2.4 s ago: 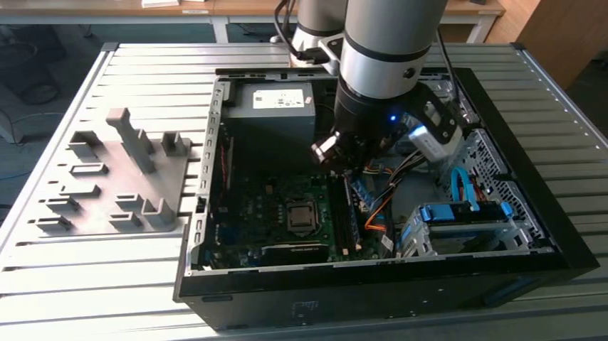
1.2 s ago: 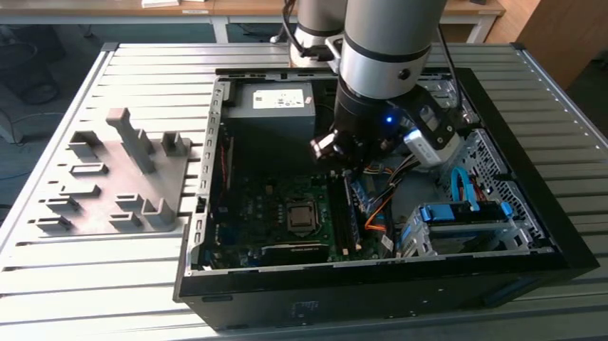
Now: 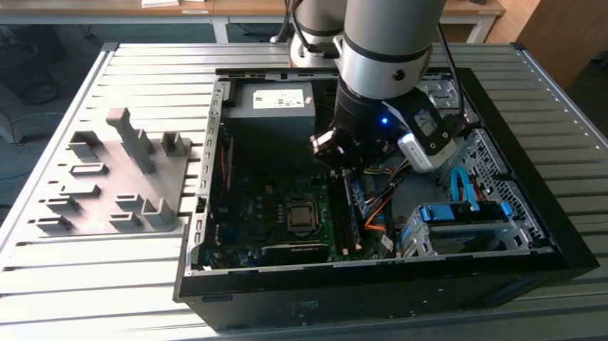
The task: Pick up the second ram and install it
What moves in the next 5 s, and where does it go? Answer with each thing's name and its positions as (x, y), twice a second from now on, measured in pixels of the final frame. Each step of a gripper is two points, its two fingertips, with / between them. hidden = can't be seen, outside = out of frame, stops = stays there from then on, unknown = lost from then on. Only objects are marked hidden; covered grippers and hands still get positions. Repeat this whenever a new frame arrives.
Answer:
blue RAM stick: (350, 175) (350, 176) (350, 176) (350, 176) (350, 176) (350, 176) (349, 177) (349, 180) (348, 184) (347, 190) (346, 196)
gripper: (355, 179)/(352, 180) (355, 179)/(352, 180) (355, 180)/(353, 180) (355, 180)/(353, 180) (356, 180)/(353, 180) (356, 180)/(353, 180) (356, 180)/(353, 180) (355, 182)/(352, 182) (352, 186)/(349, 187) (349, 192)/(346, 192) (347, 197)/(345, 197)

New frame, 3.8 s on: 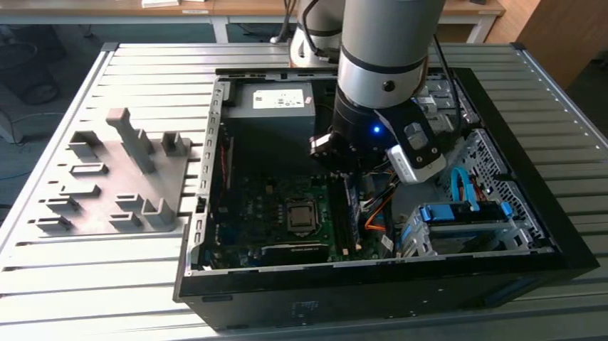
blue RAM stick: (349, 182) (347, 188) (346, 194) (345, 200) (344, 205) (342, 209) (340, 212) stops
gripper: (354, 185)/(351, 185) (350, 189)/(347, 189) (348, 195)/(345, 195) (347, 200)/(345, 200) (345, 204)/(343, 204) (344, 207)/(342, 207) stops

